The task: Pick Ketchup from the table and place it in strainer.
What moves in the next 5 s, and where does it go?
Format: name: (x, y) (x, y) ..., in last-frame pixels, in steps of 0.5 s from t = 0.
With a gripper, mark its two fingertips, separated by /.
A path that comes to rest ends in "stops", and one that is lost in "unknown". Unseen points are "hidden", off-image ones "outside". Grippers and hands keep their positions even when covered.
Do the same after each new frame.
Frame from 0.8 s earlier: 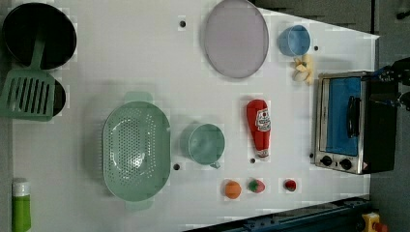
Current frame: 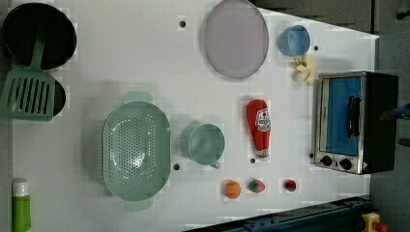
red ketchup bottle: (259, 126) (259, 126) (259, 126) (259, 126) (259, 126) (257, 129) (274, 121) (315, 116) (247, 131) (192, 141) (169, 143)
robot gripper: (381, 116)/(390, 118) (342, 118)/(351, 120) (304, 120)/(312, 121) (266, 122)/(273, 123) (254, 125)/(266, 124) (247, 129)/(262, 127) (262, 121)/(275, 121) (297, 116)/(310, 118) (228, 133)/(242, 134) (183, 144)/(198, 146) (189, 144)/(205, 146)

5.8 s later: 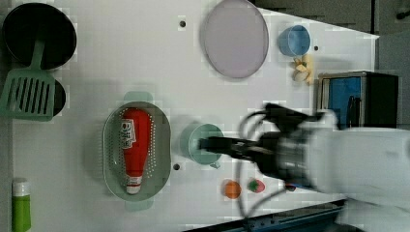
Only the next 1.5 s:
robot gripper: (198, 144)/(216, 147) (295, 119)/(314, 135) (367, 90)/(382, 122) (390, 92)/(401, 123)

